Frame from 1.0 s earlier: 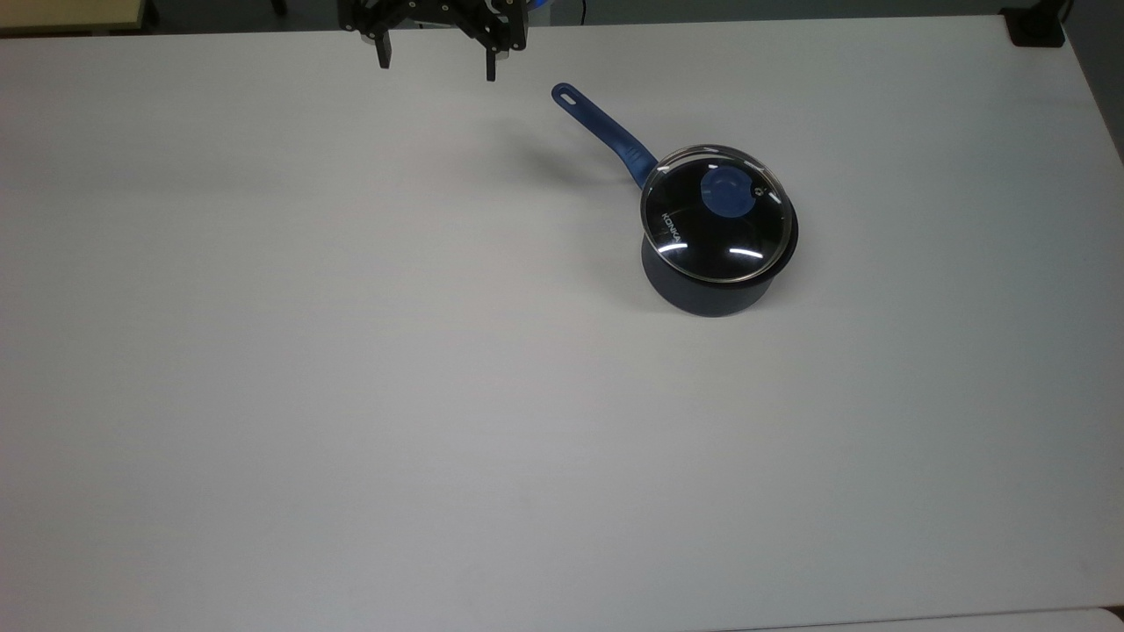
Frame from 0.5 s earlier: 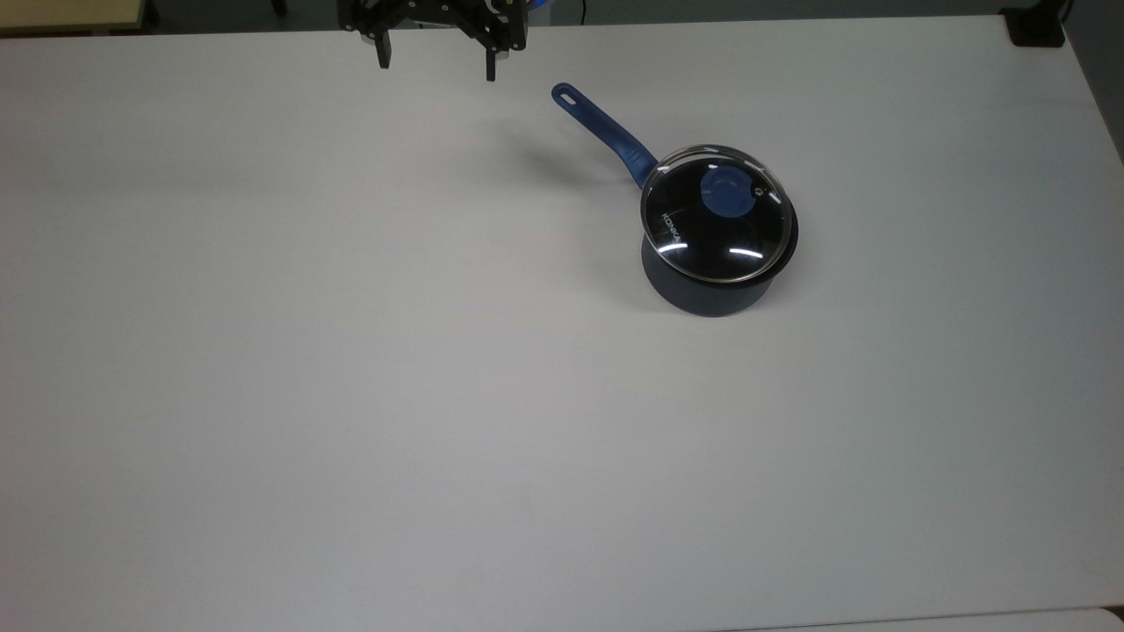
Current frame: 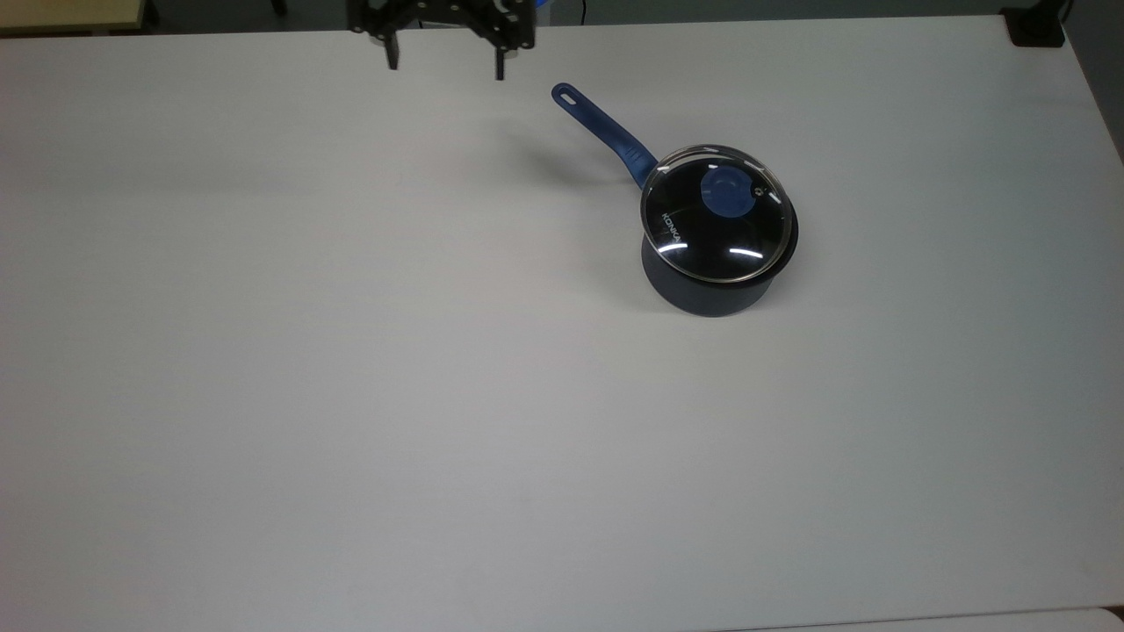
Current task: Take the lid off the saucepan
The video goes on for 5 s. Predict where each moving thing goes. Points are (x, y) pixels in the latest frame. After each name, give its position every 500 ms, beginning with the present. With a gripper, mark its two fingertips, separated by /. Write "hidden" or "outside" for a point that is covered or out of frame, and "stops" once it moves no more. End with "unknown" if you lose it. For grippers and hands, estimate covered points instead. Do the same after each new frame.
glass lid with blue knob: (717, 214) (717, 214) (717, 214) (717, 214) (717, 214) (725, 214) (714, 215) (669, 221) (565, 241) (522, 259) (490, 274)
gripper: (399, 63)/(495, 73) (554, 65)/(647, 56) (666, 115)/(752, 105) (690, 166)/(771, 157) (701, 196)/(774, 187) (708, 207)/(748, 202) (705, 211)/(745, 207) (652, 216)/(694, 214) (540, 235)/(582, 236) (506, 245)/(545, 247) (477, 261)/(515, 264)

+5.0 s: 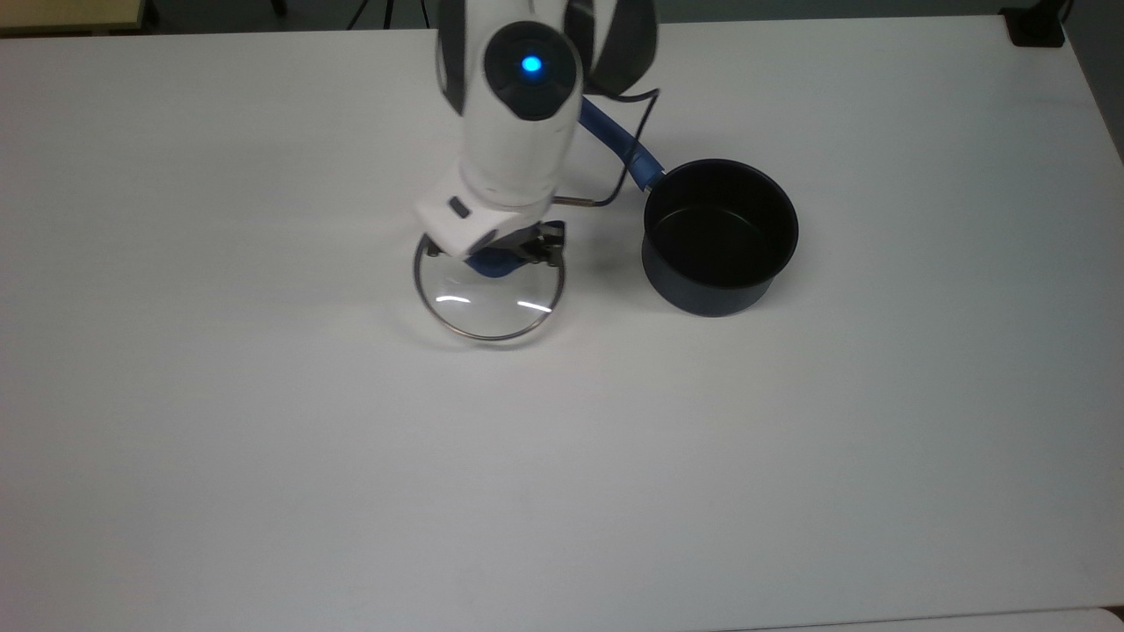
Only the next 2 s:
glass lid with blue knob: (490, 274) (457, 270) stops
gripper: (477, 261)/(515, 264) (440, 253)/(479, 259) (429, 254)/(480, 261) (415, 251)/(489, 261) (408, 202)/(491, 216)

